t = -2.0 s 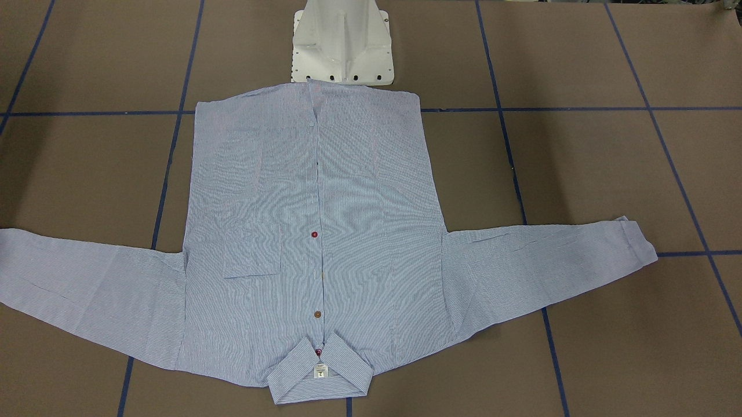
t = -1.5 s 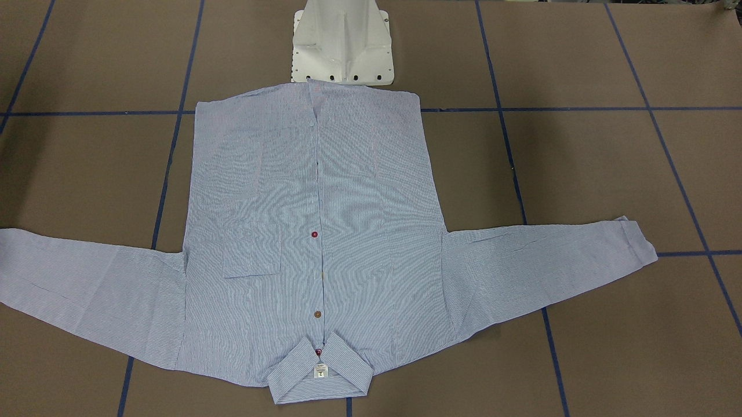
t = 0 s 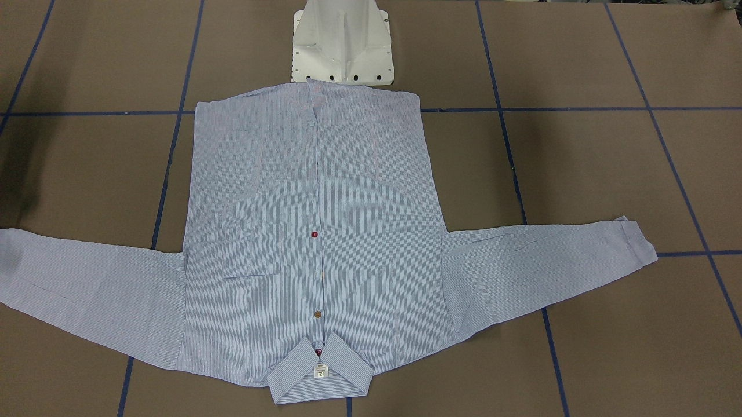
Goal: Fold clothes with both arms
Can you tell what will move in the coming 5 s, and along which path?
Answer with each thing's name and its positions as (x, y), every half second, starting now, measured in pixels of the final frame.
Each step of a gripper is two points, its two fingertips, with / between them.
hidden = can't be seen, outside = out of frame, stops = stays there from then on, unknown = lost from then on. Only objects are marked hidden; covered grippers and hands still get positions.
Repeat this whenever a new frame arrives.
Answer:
light blue striped shirt: (315, 248) (315, 248) (315, 248) (315, 248) (315, 248) (315, 248) (318, 248) (323, 247) (327, 247) (335, 245) (342, 243)
robot's right gripper: outside outside outside outside outside outside outside outside (71, 250)/(70, 250) (203, 247)/(202, 248) (308, 234)/(307, 234)

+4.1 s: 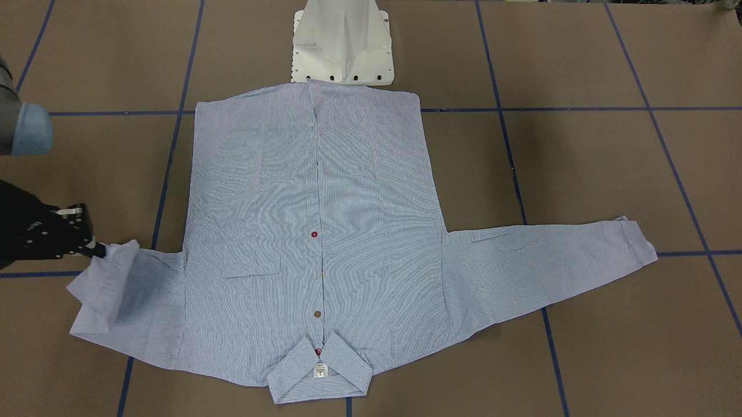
robot's left gripper: outside outside outside outside outside outside outside/(730, 188) (694, 207)/(662, 212) (662, 219)/(633, 226) (654, 234)/(630, 241) (653, 236)/(632, 242)
robot's right gripper: (99, 253)/(98, 254) (229, 244)/(228, 244) (320, 235)/(319, 236) (371, 251)/(370, 251) (415, 243)/(393, 256) (420, 227)/(379, 249) (355, 220)/(307, 240) (253, 205)/(198, 219) (193, 195)/(137, 210) stops

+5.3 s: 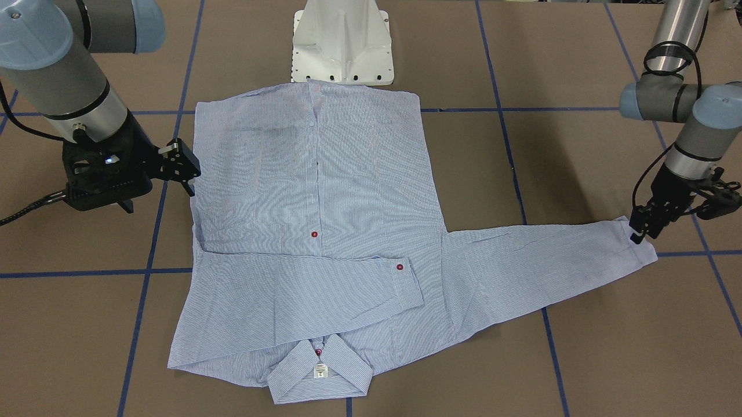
light blue striped shirt: (342, 243) (342, 243) (342, 243) (342, 242) (335, 242) (328, 241) (322, 241) (319, 240) stops
robot's left gripper: (651, 237)/(634, 242) (648, 238)/(636, 242) (640, 238)/(640, 238) (620, 226)/(620, 226) (570, 213)/(570, 213) (462, 204)/(462, 204) (353, 223)/(353, 223) (301, 219)/(301, 219) (277, 222)/(277, 222) (265, 224)/(265, 225) (242, 205)/(241, 205)
robot's right gripper: (191, 194)/(135, 209) (191, 194)/(134, 209) (189, 193)/(133, 209) (176, 188)/(120, 203) (129, 178)/(72, 191) (57, 172)/outside (13, 161)/outside (8, 161)/outside stops

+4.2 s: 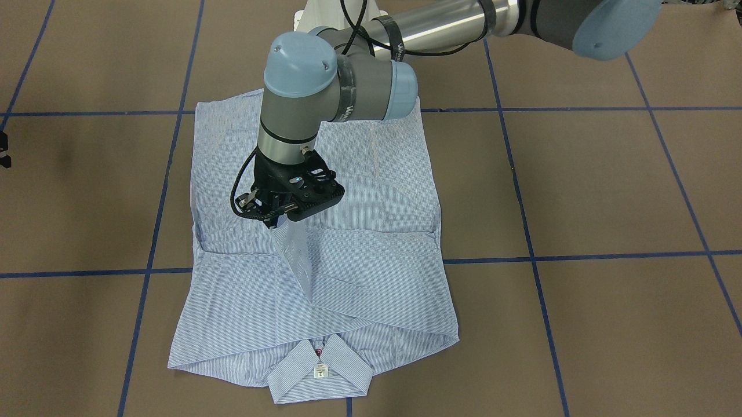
robot's left gripper: (270, 224)/(270, 224) (257, 218)/(257, 218) (232, 198)/(222, 200) (249, 192)/(206, 198) (318, 169)/(277, 172) (397, 133)/(357, 134) (423, 115)/(383, 115) stops
robot's right gripper: (7, 164)/outside (7, 165)/outside (7, 166)/outside (11, 165)/outside (48, 166)/outside (132, 166)/(88, 175) (190, 141)/(152, 146) (215, 123)/(178, 126) (215, 123)/(181, 125) (217, 121)/(187, 123) (217, 118)/(190, 120)

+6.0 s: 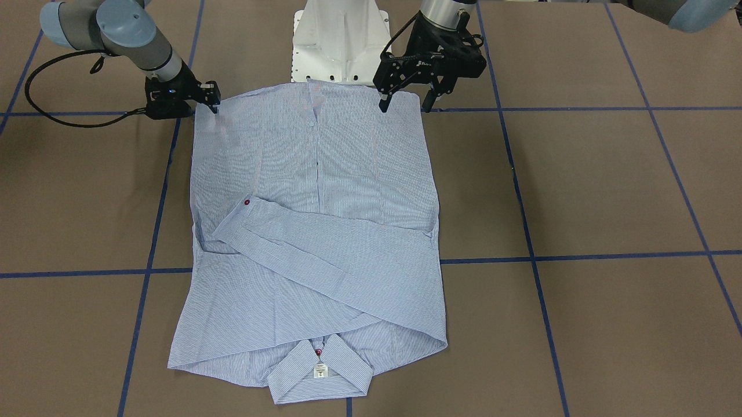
robot's left gripper: (423, 112)/(384, 111) (423, 111)/(384, 110) (426, 107)/(386, 106) (427, 105)/(387, 105) (427, 106)/(387, 105) (428, 106)/(388, 106) (438, 108)/(400, 110) (429, 90)/(395, 96) (423, 89)/(394, 97) (425, 95)/(398, 102) (426, 100)/(400, 105)
robot's right gripper: (216, 112)/(191, 114) (212, 112)/(194, 113) (210, 110)/(197, 111) (208, 109)/(196, 110) (203, 109)/(201, 109) (205, 109)/(204, 109) stops

